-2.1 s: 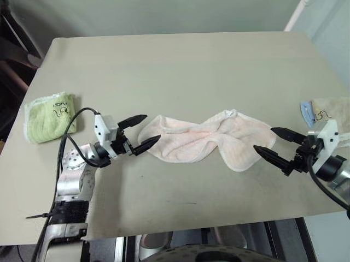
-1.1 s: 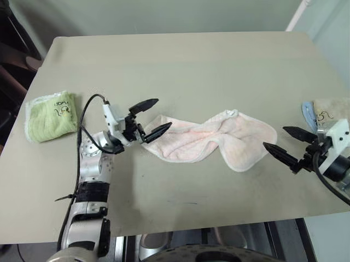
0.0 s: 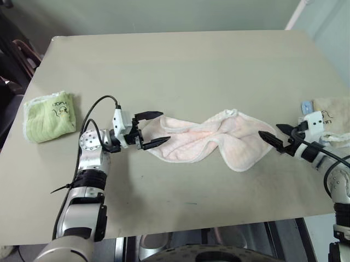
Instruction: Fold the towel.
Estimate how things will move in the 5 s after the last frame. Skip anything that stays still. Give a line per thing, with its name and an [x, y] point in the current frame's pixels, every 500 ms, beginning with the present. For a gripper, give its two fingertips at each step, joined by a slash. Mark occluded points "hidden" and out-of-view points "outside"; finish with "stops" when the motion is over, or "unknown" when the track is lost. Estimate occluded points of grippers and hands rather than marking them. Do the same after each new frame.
pink towel: [211, 139] [211, 139] [213, 137] [216, 135] [219, 133] [217, 117] [215, 96] [212, 76] [215, 77] [217, 89] [202, 118]
left gripper: [163, 113]/[171, 137] [161, 114]/[168, 138] [164, 116]/[170, 136] [168, 119]/[171, 134] [172, 122]/[172, 132] [160, 95]/[161, 99] [145, 62]/[146, 65] [129, 28]/[131, 30] [135, 39]/[138, 42] [142, 62]/[146, 66] [123, 109]/[127, 113]
right gripper: [276, 125]/[258, 132] [271, 129]/[264, 130] [272, 121]/[266, 123] [274, 111]/[267, 113] [275, 101]/[269, 104] [282, 90]/[277, 93] [292, 76]/[286, 79] [301, 63]/[296, 65] [302, 61]/[297, 64] [300, 77]/[296, 80] [287, 126]/[282, 129]

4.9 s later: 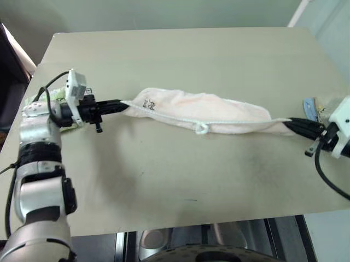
pink towel: [203, 112] [197, 139] [195, 143] [197, 141] [198, 139] [198, 139] [198, 139] [199, 140] [200, 141] [201, 142] [203, 142]
left gripper: [125, 102]/[129, 106] [114, 139]/[116, 141] [110, 136]/[113, 139] [119, 125]/[125, 128] [128, 116]/[136, 121] [121, 100]/[135, 108] [126, 99]/[139, 108] [150, 103]/[159, 116] [185, 114]/[191, 134] [191, 118]/[196, 140] [192, 118]/[197, 139]
right gripper: [288, 118]/[283, 122] [284, 157]/[281, 160] [283, 146]/[279, 150] [277, 133]/[272, 138] [269, 119]/[263, 127] [279, 109]/[262, 126] [287, 110]/[271, 119] [276, 132]/[268, 132] [258, 166]/[259, 158] [253, 171]/[250, 158] [266, 165]/[265, 142]

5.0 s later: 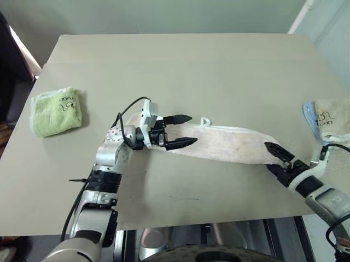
pink towel: [203, 142] [205, 142] [212, 143] [226, 144] [218, 144] [204, 145] [198, 145] stops
left gripper: [192, 118]/[197, 139] [190, 117]/[196, 138] [184, 111]/[192, 131] [185, 104]/[194, 124] [185, 102]/[194, 122] [185, 101]/[195, 122] [185, 101]/[195, 121] [186, 102]/[196, 122] [185, 102]/[195, 121] [186, 94]/[196, 112] [207, 116]/[211, 126]
right gripper: [266, 165]/[265, 142] [272, 160]/[270, 135] [281, 156]/[278, 148] [293, 142]/[291, 137] [267, 140]/[262, 139] [231, 146]/[221, 151] [218, 141]/[207, 151] [231, 150]/[228, 153] [214, 140]/[213, 141] [221, 128]/[220, 129] [233, 126]/[231, 127]

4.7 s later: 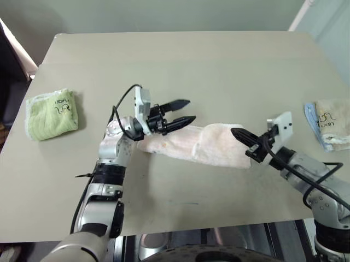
left gripper: [190, 101]/[196, 117] [218, 126]/[221, 133] [226, 135]/[229, 138] [205, 122]/[212, 129] [185, 109]/[196, 119] [153, 115]/[165, 118] [131, 147]/[139, 139] [137, 149]/[145, 138] [144, 147]/[149, 138] [150, 141]/[153, 137] [172, 131]/[175, 128]
right gripper: [232, 128]/[231, 129] [233, 125]/[231, 126] [235, 123]/[231, 125] [237, 123]/[228, 129] [240, 124]/[225, 133] [232, 124]/[216, 137] [220, 126]/[206, 140] [223, 126]/[208, 138] [226, 127]/[210, 137] [230, 128]/[213, 138] [240, 128]/[223, 139]

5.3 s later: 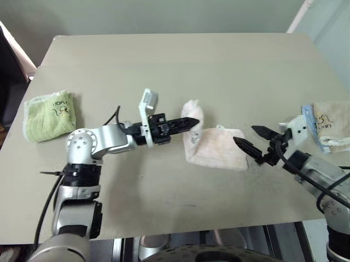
pink towel: [211, 142] [217, 145] [221, 147] [220, 148] [220, 148] [221, 150] [222, 151] stops
left gripper: [197, 122]/[200, 121] [218, 147]/[221, 146] [231, 156]/[234, 156] [236, 150]/[245, 148] [205, 114]/[211, 120] [209, 129]/[213, 133] [214, 145]/[216, 147] [214, 154]/[215, 155] [200, 127]/[208, 144] [188, 133]/[197, 146] [191, 147]/[201, 147]
right gripper: [251, 126]/[233, 137] [282, 124]/[260, 133] [287, 125]/[264, 134] [287, 121]/[263, 130] [247, 120]/[244, 121] [239, 132]/[237, 134] [232, 145]/[230, 147] [238, 143]/[231, 146] [249, 135]/[234, 146] [260, 136]/[245, 146] [264, 139]/[248, 147]

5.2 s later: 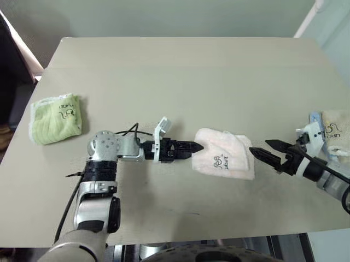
pink towel: [223, 154] [232, 156] [238, 158] [231, 144] [209, 110] [158, 55] [87, 28] [28, 50] [28, 75] [27, 69] [27, 63]
left gripper: [194, 153]/[204, 147] [211, 157]/[222, 146] [221, 157]/[228, 152] [215, 142]/[218, 140] [197, 104]/[200, 102] [149, 46]/[151, 42] [76, 17]/[77, 13] [10, 35]/[9, 32] [6, 62]/[5, 58] [3, 57]/[1, 52] [4, 54]/[3, 50]
right gripper: [265, 141]/[249, 147] [270, 139]/[252, 146] [273, 139]/[254, 145] [275, 135]/[255, 141] [273, 126]/[254, 133] [266, 118]/[248, 124] [257, 115]/[240, 122] [245, 113]/[231, 123] [239, 114]/[226, 124] [237, 115]/[224, 126] [238, 117]/[225, 128]

